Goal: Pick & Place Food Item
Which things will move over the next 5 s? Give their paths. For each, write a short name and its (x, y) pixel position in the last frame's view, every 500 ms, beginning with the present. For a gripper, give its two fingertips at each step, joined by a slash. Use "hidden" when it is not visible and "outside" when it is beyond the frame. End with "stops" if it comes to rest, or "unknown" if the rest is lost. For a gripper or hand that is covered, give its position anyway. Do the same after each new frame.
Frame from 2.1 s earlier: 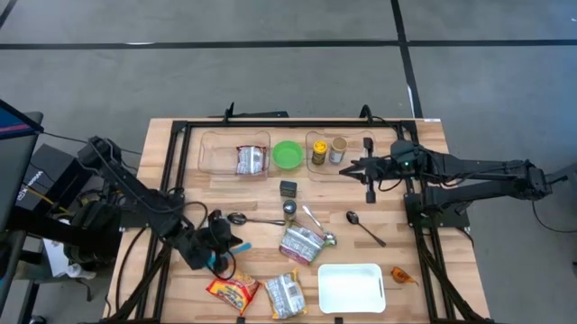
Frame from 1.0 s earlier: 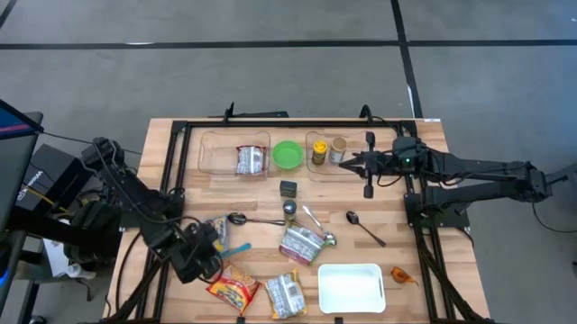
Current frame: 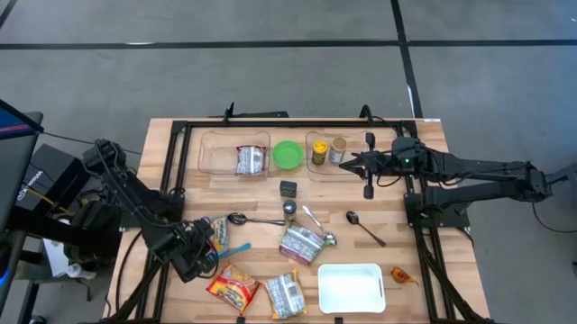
blue and yellow snack bag: (212, 236) (211, 237) (211, 238) (211, 239) (211, 239) (211, 239) (211, 238) (213, 235) (215, 230) (219, 207) (219, 180)
robot's left gripper: (209, 247)/(210, 249) (195, 253)/(201, 260) (193, 254)/(201, 261) (189, 252)/(197, 259) (192, 256)/(200, 262) (193, 255)/(197, 259) (195, 257)/(195, 257) (202, 254)/(202, 254) (213, 243)/(213, 243) (220, 216)/(220, 216) (215, 185)/(215, 185)

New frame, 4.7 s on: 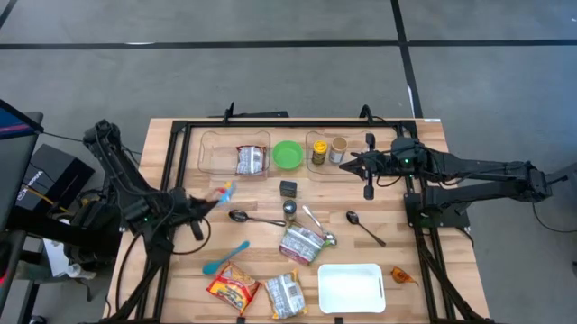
blue and yellow snack bag: (221, 193) (216, 172) (206, 148) (217, 142) (227, 137) (229, 138) (229, 144) (229, 150) (227, 153) stops
robot's left gripper: (218, 200)/(218, 200) (215, 174)/(215, 174) (208, 147)/(208, 147) (207, 139)/(208, 139) (234, 139)/(234, 139) (236, 141)/(236, 142) (238, 147)/(238, 147) (237, 147)/(237, 147) (236, 148)/(236, 148) (236, 149)/(236, 149) (231, 152)/(233, 155)

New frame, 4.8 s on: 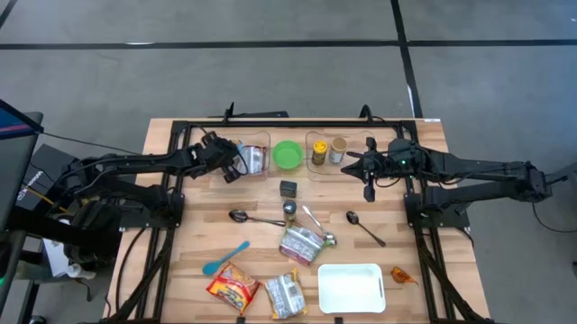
robot's left gripper: (233, 151)/(233, 153) (231, 151)/(234, 155) (236, 155)/(239, 160) (244, 145)/(244, 145) (242, 156)/(242, 156) (239, 163)/(239, 163) (241, 154)/(241, 154) (255, 173)/(255, 173) (247, 230)/(247, 230) (225, 264)/(225, 264) (217, 262)/(217, 262)

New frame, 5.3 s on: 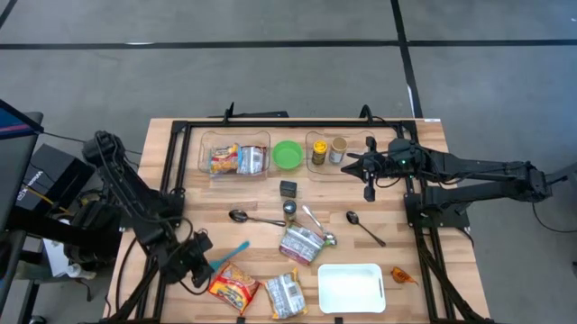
red and orange chip bag: (234, 287) (234, 287) (234, 287) (234, 287) (234, 287) (234, 287) (234, 287) (237, 282) (240, 260) (242, 250) (242, 250)
robot's left gripper: (213, 274)/(213, 274) (210, 281)/(211, 282) (206, 280)/(210, 285) (208, 285)/(212, 291) (208, 286)/(212, 292) (209, 287)/(211, 290) (210, 289)/(210, 289) (218, 280)/(218, 280) (226, 248)/(226, 248) (226, 237)/(226, 237) (228, 231)/(228, 231)

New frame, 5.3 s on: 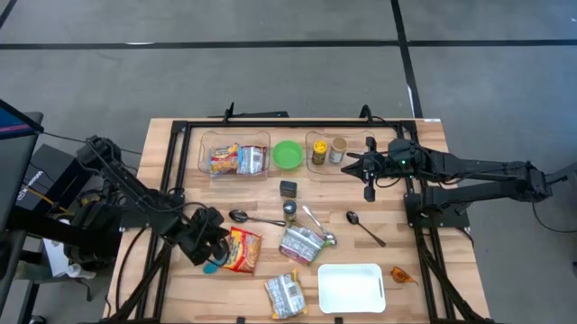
red and orange chip bag: (242, 250) (242, 250) (242, 252) (244, 253) (247, 254) (250, 250) (255, 226) (254, 196) (248, 157) (245, 147) (257, 147)
robot's left gripper: (229, 233)/(229, 234) (228, 228)/(233, 233) (232, 235)/(237, 240) (235, 236)/(237, 240) (240, 238)/(240, 239) (247, 239)/(247, 239) (251, 224)/(251, 224) (250, 197)/(250, 197) (243, 152)/(243, 152) (247, 140)/(247, 140) (256, 138)/(256, 138)

